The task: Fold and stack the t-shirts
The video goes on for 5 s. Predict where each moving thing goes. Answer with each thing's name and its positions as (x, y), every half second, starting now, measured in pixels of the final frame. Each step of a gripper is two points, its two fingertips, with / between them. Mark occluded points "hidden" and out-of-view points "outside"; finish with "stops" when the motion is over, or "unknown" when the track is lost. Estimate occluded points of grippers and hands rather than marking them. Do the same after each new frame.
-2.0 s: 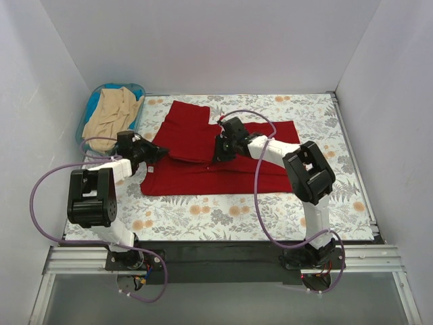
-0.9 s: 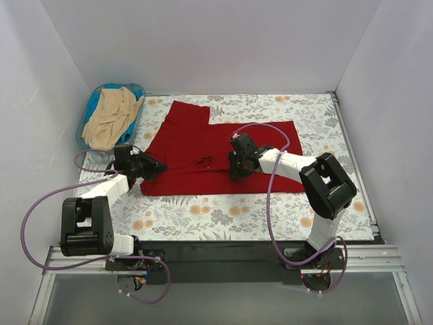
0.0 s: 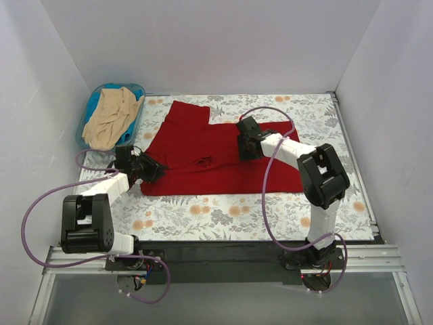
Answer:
red t-shirt: (219, 154) (219, 154) (219, 154) (219, 154) (218, 157) (218, 164) (217, 169) stops
robot's left gripper: (165, 173)/(167, 167) (145, 187)/(149, 177) (146, 196)/(149, 187) (148, 190)/(148, 188) (145, 191)/(146, 189) (140, 196)/(140, 195) (139, 209)/(142, 195) (145, 139)/(151, 131) (162, 116)/(172, 112) (171, 117)/(176, 116) (174, 118)/(175, 117)
robot's right gripper: (243, 159)/(251, 158) (280, 175)/(291, 178) (297, 181)/(308, 187) (300, 184)/(310, 190) (306, 185)/(306, 185) (310, 189)/(310, 189) (303, 189)/(322, 202) (290, 148)/(308, 156) (288, 125)/(303, 131) (286, 131)/(300, 135) (287, 129)/(299, 132)

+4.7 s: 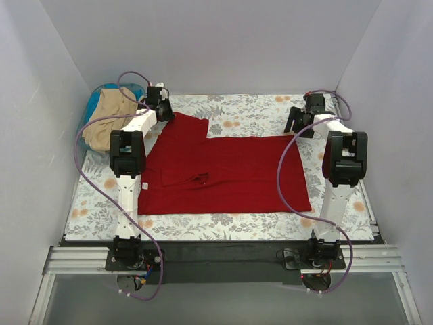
red t-shirt: (217, 171) (217, 171) (217, 171) (217, 170) (217, 169) (216, 167) (216, 167) (218, 173) (219, 178) (220, 182) (221, 182)
robot's left gripper: (173, 117)/(175, 117) (174, 117)/(175, 117) (174, 118)/(175, 117) (175, 118)/(176, 117) (174, 113)/(175, 113) (168, 95)/(170, 94) (163, 104)/(164, 104) (155, 121)/(156, 120) (149, 136)/(150, 135) (145, 151)/(146, 150) (144, 162)/(145, 161)
robot's right gripper: (285, 131)/(300, 135) (289, 129)/(299, 132) (286, 133)/(295, 135) (289, 135)/(295, 137) (292, 137)/(292, 137) (293, 137)/(293, 137) (298, 141)/(298, 141) (302, 149)/(302, 149) (303, 159)/(303, 159) (304, 165)/(304, 165) (303, 169)/(303, 169)

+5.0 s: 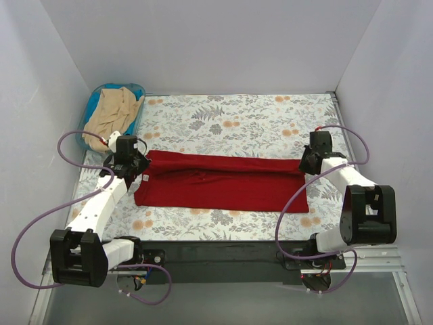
red t-shirt: (221, 182) (221, 182) (221, 182) (221, 182) (221, 182) (218, 172) (219, 174) (221, 180) stops
robot's left gripper: (144, 162)/(145, 162) (145, 170)/(146, 169) (146, 171)/(147, 170) (147, 170)/(148, 169) (147, 162)/(148, 161) (148, 116)/(149, 115) (150, 133)/(151, 132) (148, 151)/(150, 150) (148, 153)/(149, 152) (148, 161)/(149, 160) (156, 180)/(156, 179)
robot's right gripper: (303, 169)/(304, 170) (298, 167)/(308, 171) (297, 175)/(305, 179) (297, 179)/(305, 183) (300, 179)/(300, 179) (301, 146)/(301, 146) (301, 150)/(301, 150) (301, 168)/(301, 168) (302, 172)/(302, 172) (305, 175)/(305, 175) (300, 174)/(307, 177)

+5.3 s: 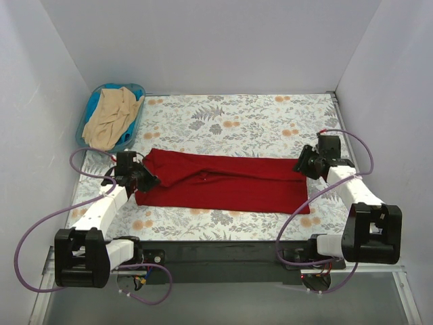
robot's right gripper: (292, 168)/(300, 172) (219, 159)/(227, 157) (192, 162)/(199, 158) (189, 164)/(196, 159) (188, 167)/(194, 163) (188, 168)/(191, 166) (186, 157)/(186, 156) (183, 161)/(187, 158) (183, 167)/(188, 163) (180, 166)/(186, 161) (183, 163)/(183, 162)

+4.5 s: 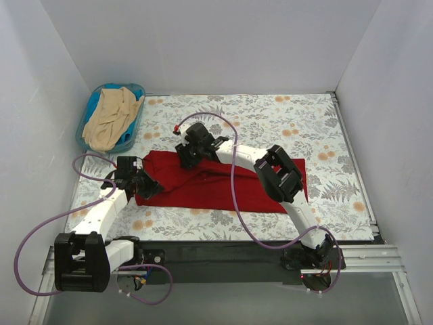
red t-shirt: (221, 183) (221, 183) (221, 183) (221, 183) (221, 183) (221, 183) (221, 183) (221, 183) (221, 183) (223, 178) (234, 160)
robot's left gripper: (163, 189)/(164, 188) (163, 188)/(164, 187) (163, 188)/(164, 187) (162, 186)/(163, 185) (159, 187)/(159, 186) (158, 187)/(159, 186) (151, 177)/(157, 171) (174, 178)/(177, 175) (173, 179)/(176, 176) (176, 168)/(178, 165) (202, 117)/(211, 112)
robot's right gripper: (181, 166)/(187, 162) (183, 163)/(183, 162) (182, 154)/(182, 154) (195, 168)/(195, 168) (197, 184)/(197, 184) (194, 190)/(194, 190) (195, 179)/(202, 175) (206, 172)/(206, 172) (206, 169)/(207, 168) (243, 164)/(245, 164) (269, 168)/(274, 168)

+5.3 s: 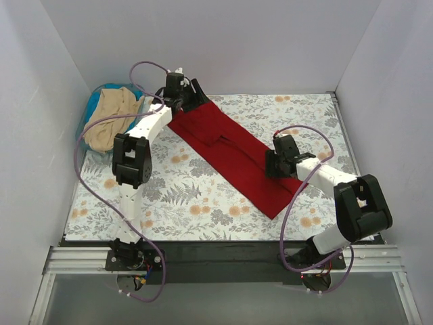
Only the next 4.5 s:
red t-shirt: (237, 154) (231, 159) (214, 166) (200, 171) (200, 171) (203, 171) (208, 171) stops
robot's left gripper: (199, 106)/(209, 101) (194, 119)/(204, 112) (182, 137)/(192, 130) (172, 177)/(179, 171) (166, 214)/(171, 209) (181, 217)/(185, 213) (176, 230)/(184, 222) (179, 239)/(186, 234) (182, 242)/(186, 239) (186, 241)/(188, 240)
robot's right gripper: (267, 174)/(281, 174) (258, 182)/(273, 181) (194, 215)/(209, 212) (222, 218)/(238, 215) (222, 224)/(235, 222) (236, 221)/(237, 221) (236, 224)/(246, 223) (238, 231)/(248, 230) (240, 231)/(247, 231) (244, 234)/(244, 234)

